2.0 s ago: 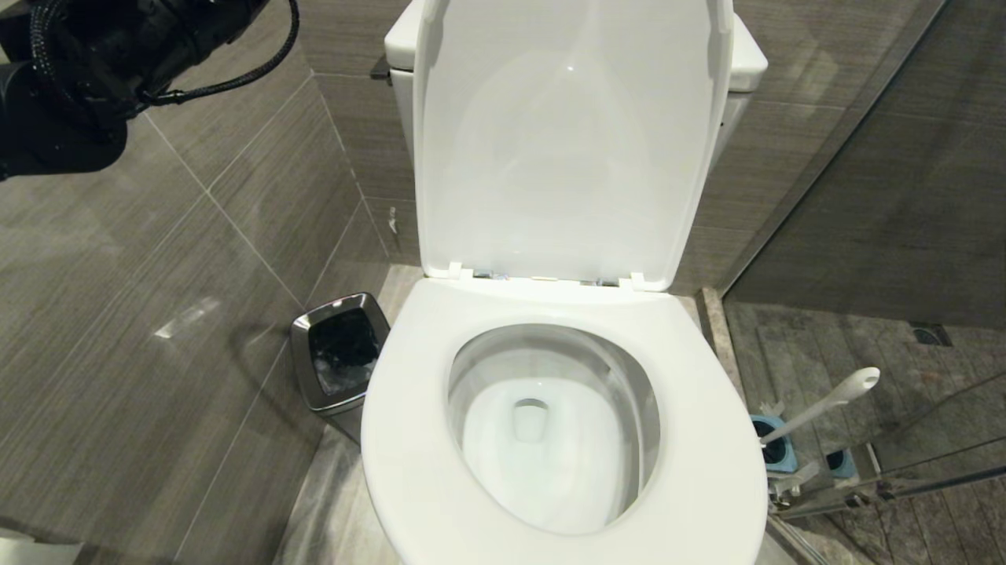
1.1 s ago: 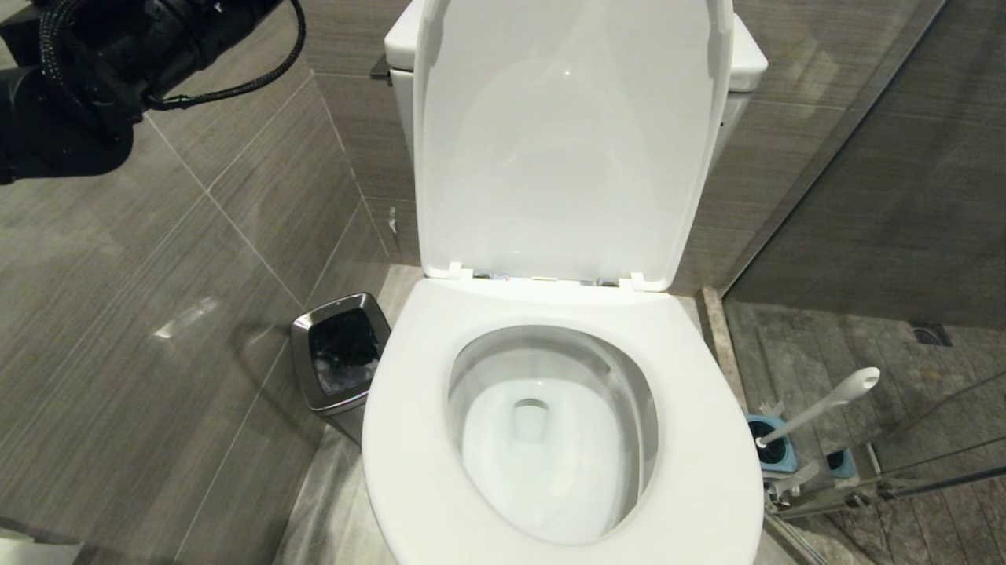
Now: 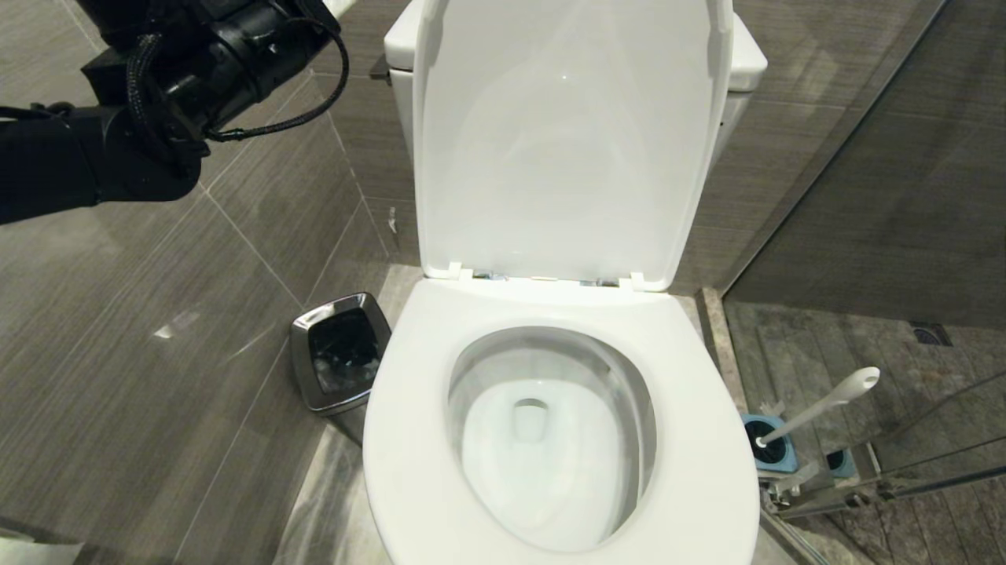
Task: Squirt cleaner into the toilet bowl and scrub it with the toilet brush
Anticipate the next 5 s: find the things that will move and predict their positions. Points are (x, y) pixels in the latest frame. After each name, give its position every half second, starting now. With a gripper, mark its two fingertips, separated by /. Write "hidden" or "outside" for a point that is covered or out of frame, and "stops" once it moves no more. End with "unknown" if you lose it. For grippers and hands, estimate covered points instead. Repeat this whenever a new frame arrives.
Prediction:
robot's left gripper: outside outside (397, 12)/(398, 11) (403, 26)/(404, 26) (413, 36)/(414, 35) (423, 42)/(424, 42) (431, 55)/(432, 55) (438, 62)/(439, 61) (454, 70)/(454, 70) (451, 101)/(451, 101) (371, 47)/(371, 46)

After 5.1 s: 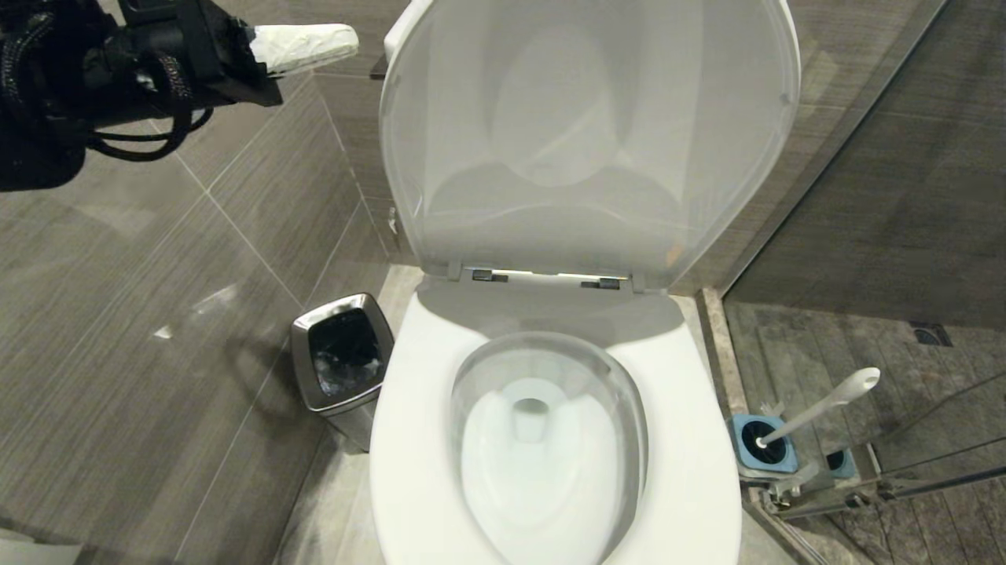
white toilet lid: (583, 124) (583, 126) (584, 128) (585, 132) (587, 146) (587, 222) (586, 331) (580, 397) (571, 425) (564, 433) (560, 439)
robot's left gripper: (362, 43)/(361, 42) outside outside outside (427, 100)/(428, 101) (411, 176)/(412, 177) (407, 291)/(407, 292) (421, 365)/(422, 367) (445, 382)/(446, 384) (443, 415)/(444, 416) (441, 448)/(441, 450)

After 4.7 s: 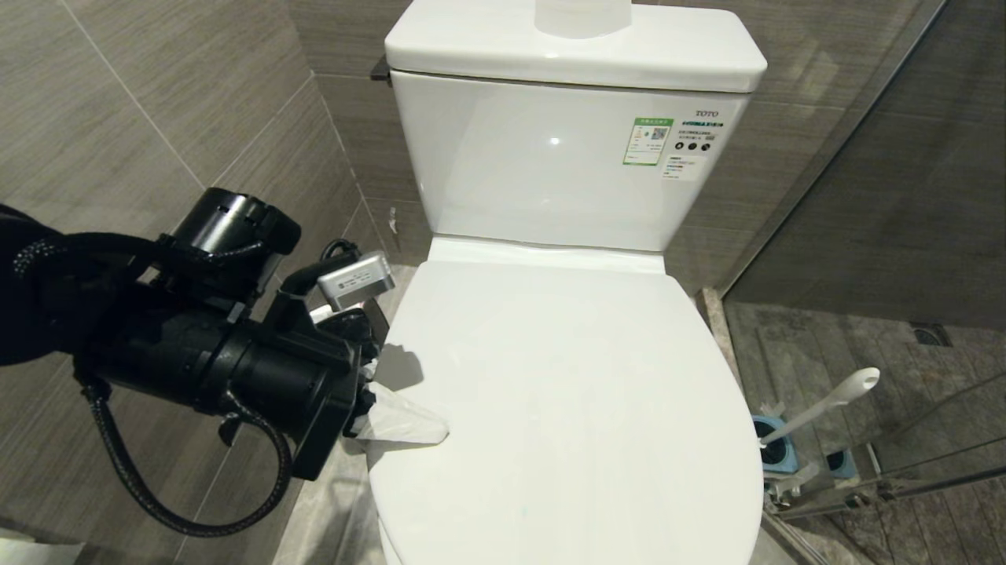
robot's left gripper: (441, 430)/(441, 432) (437, 456)/(438, 458) (406, 293)/(407, 294) (320, 170)/(322, 170) (279, 177)/(280, 176) (279, 172)/(280, 172) (284, 178)/(286, 178) (286, 210)/(288, 210) (288, 270)/(289, 272) (357, 379)/(357, 381) (439, 435)/(440, 438)

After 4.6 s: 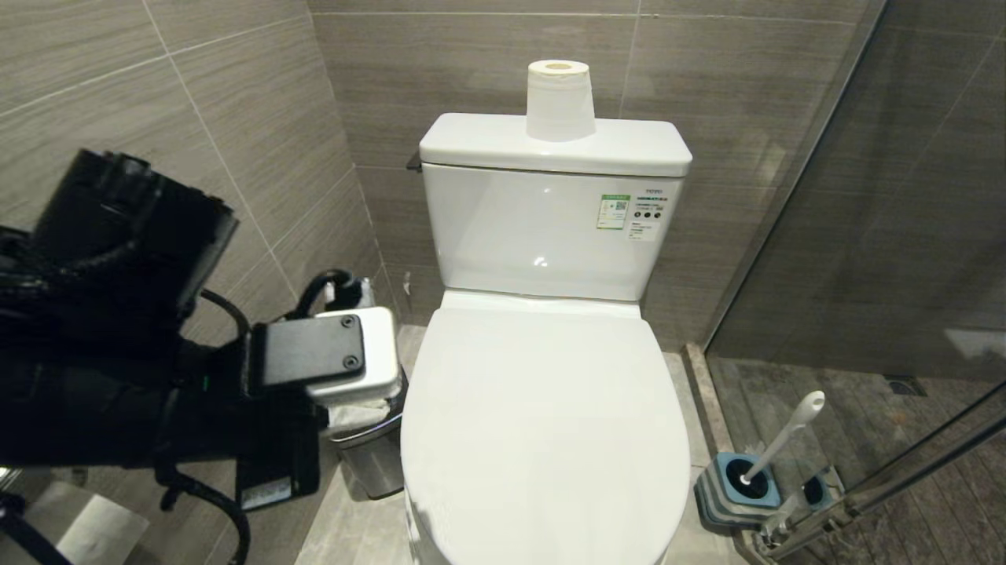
robot's left gripper: (375, 399)/(376, 402) (457, 431)/(458, 433) (500, 448)/(501, 451) (519, 462)/(520, 465) (538, 472)/(538, 474) (562, 463)/(563, 465) (590, 353)/(592, 354) (509, 214)/(511, 216) (254, 108)/(257, 109) outside outside

